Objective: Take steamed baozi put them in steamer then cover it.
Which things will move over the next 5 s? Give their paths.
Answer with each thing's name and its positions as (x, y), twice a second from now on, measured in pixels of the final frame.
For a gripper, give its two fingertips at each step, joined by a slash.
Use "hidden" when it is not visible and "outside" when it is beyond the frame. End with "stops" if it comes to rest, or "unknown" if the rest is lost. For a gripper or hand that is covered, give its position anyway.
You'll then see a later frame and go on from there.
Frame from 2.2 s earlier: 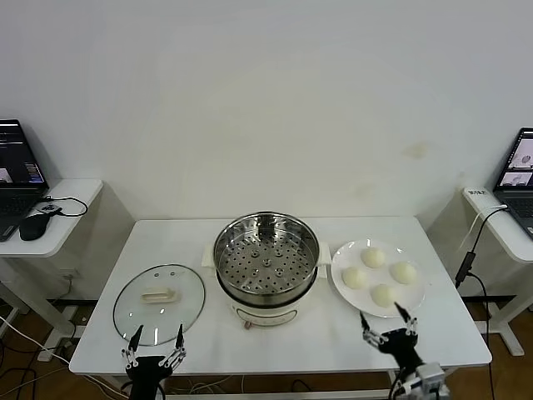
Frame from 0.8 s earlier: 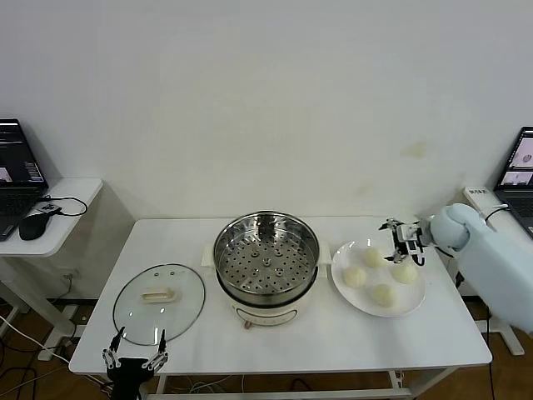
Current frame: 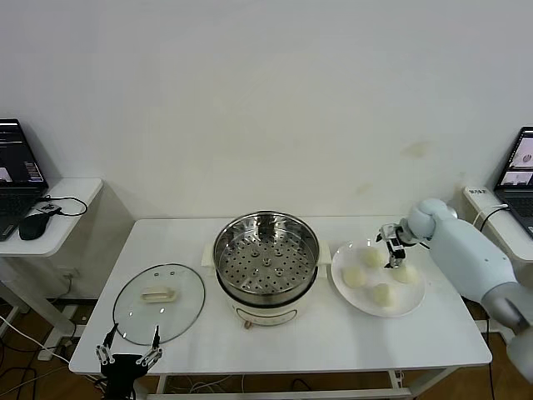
white baozi: (373, 257) (373, 257) (373, 255) (377, 240) (354, 205) (308, 203) (275, 222) (264, 236) stops
robot's left gripper: (117, 323)/(156, 326) (118, 322)/(157, 324) (118, 321)/(158, 324) (119, 319)/(159, 321) (121, 319)/(161, 319) (117, 318)/(157, 317) (113, 317)/(153, 316) (113, 316)/(154, 314) (113, 314)/(154, 312) (113, 309)/(154, 309) (108, 309)/(149, 308)
robot's right gripper: (376, 244)/(382, 269) (372, 249)/(377, 270) (374, 249)/(379, 265) (377, 225)/(381, 242) (341, 187)/(346, 208) (285, 195)/(297, 214) (262, 226)/(279, 240) (254, 234)/(272, 244) (251, 224)/(277, 239) (298, 194)/(316, 220) (360, 220)/(372, 250)

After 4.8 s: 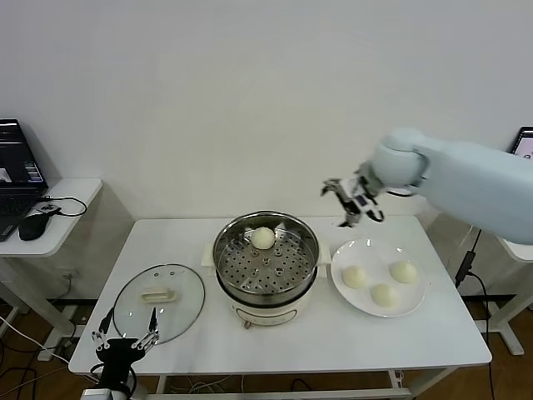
white baozi: (355, 277) (355, 277) (355, 277) (355, 277) (354, 276) (353, 275) (359, 243) (319, 211) (269, 225) (244, 250) (237, 257)
robot's left gripper: (111, 308)/(152, 308) (102, 309)/(144, 309) (98, 312)/(140, 310) (97, 311)/(139, 310) (98, 311)/(139, 309) (98, 310)/(140, 309) (100, 306)/(142, 305) (99, 303)/(141, 302) (94, 306)/(136, 304) stops
robot's right gripper: (343, 206)/(357, 236) (370, 238)/(380, 267) (364, 257)/(373, 285) (356, 264)/(364, 290) (353, 266)/(359, 288) (355, 265)/(360, 284) (356, 223)/(361, 244) (308, 194)/(312, 217) (260, 224)/(262, 247) (245, 245)/(246, 268) (241, 244)/(242, 270)

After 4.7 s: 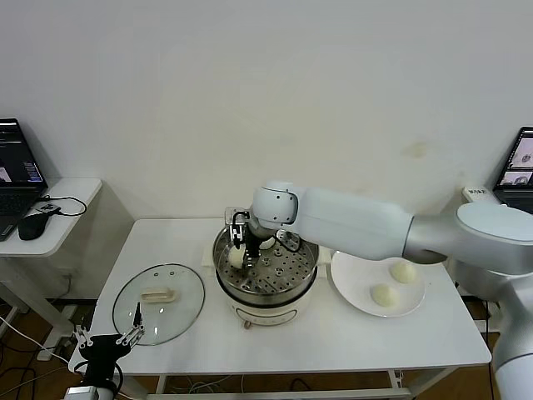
white baozi: (384, 294) (384, 294) (384, 294) (384, 294) (384, 294) (384, 294) (384, 294) (385, 293) (372, 280) (339, 248) (306, 216)
robot's left gripper: (94, 305)/(137, 302) (93, 302)/(136, 300) (98, 296)/(141, 295) (106, 296)/(148, 296) (105, 299)/(147, 299) (104, 301)/(146, 301) (101, 301)/(143, 300) (101, 300)/(143, 300) (102, 297)/(144, 296) (98, 292)/(142, 292) (92, 293)/(136, 291)
robot's right gripper: (242, 247)/(243, 269) (242, 236)/(244, 265) (294, 212)/(302, 242) (377, 237)/(388, 268) (395, 271)/(408, 301) (392, 282)/(402, 311) (386, 281)/(394, 310) (384, 286)/(390, 308) (387, 269)/(393, 290) (362, 211)/(367, 233) (299, 212)/(308, 234)

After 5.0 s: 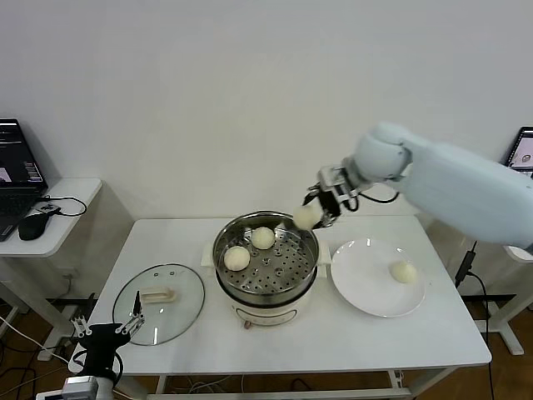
white baozi: (306, 216) (291, 238) (276, 260) (264, 278) stops
white baozi: (404, 272) (404, 272) (404, 272) (404, 272) (404, 272) (404, 272) (404, 272) (404, 272) (404, 272) (403, 268) (396, 249)
robot's right gripper: (299, 212)/(308, 234) (271, 248)/(288, 267) (258, 265)/(278, 280) (255, 265)/(281, 284) (279, 229)/(301, 255) (354, 213)/(366, 242) (394, 238)/(403, 267) (403, 253)/(410, 279) (403, 260)/(409, 286) (404, 262)/(408, 284) (404, 262)/(407, 281)

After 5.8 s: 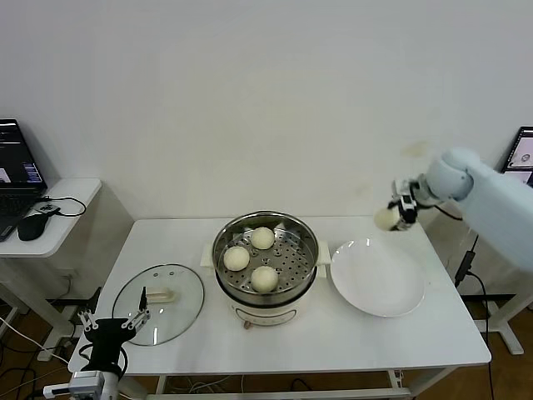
white baozi: (386, 218) (345, 229) (304, 239) (289, 250) stops
robot's left gripper: (99, 287)/(142, 287) (98, 287)/(142, 286) (94, 289)/(138, 287) (95, 288)/(139, 287) (96, 288)/(139, 286) (98, 284)/(141, 283) (99, 281)/(141, 282) (103, 278)/(133, 294) (134, 290)/(145, 310) (145, 279)/(152, 299) (147, 268)/(152, 288)
robot's right gripper: (387, 209)/(389, 229) (323, 198)/(325, 220) (294, 228)/(295, 250) (293, 243)/(294, 264) (293, 232)/(293, 261) (292, 206)/(283, 236) (319, 188)/(294, 211) (408, 219)/(374, 229) (460, 252)/(421, 254) (482, 273)/(440, 272) (486, 282)/(444, 280)

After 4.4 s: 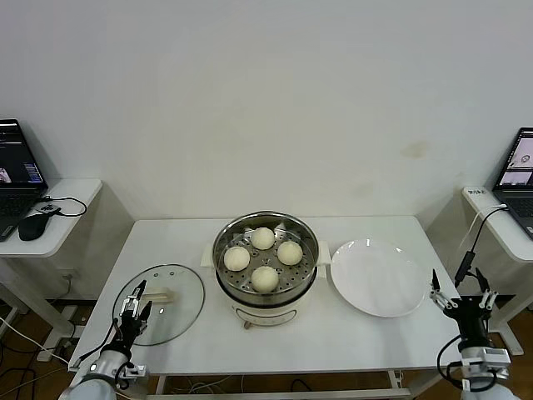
glass lid with cream handle: (159, 304) (159, 304) (159, 304) (157, 301) (150, 293) (159, 272) (169, 252) (198, 249) (232, 250) (266, 252) (266, 254)
robot's left gripper: (144, 281)/(150, 302) (147, 270)/(152, 290) (149, 266)/(153, 285) (153, 273)/(155, 280) (141, 267)/(142, 269) (113, 239)/(114, 241) (147, 218)/(148, 221) (200, 208)/(201, 210) (237, 210)/(238, 213) (259, 217)/(260, 219) (264, 221)/(264, 223)
robot's right gripper: (479, 270)/(437, 269) (486, 281)/(444, 279) (483, 284)/(441, 282) (476, 285)/(435, 284) (471, 284)/(430, 284) (466, 285)/(425, 285) (454, 287)/(415, 288) (436, 288)/(400, 291) (428, 290)/(392, 294) stops

